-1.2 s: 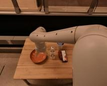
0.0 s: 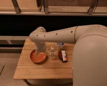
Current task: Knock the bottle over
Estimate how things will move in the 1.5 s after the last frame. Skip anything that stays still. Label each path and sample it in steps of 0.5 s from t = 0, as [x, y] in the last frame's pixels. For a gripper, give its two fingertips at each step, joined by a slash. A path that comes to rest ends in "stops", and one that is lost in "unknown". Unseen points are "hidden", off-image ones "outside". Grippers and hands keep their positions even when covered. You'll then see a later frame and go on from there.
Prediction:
robot's right gripper: [37, 56]/[48, 55] [37, 56]/[48, 55] [39, 56]/[46, 56] [47, 56]/[48, 56]

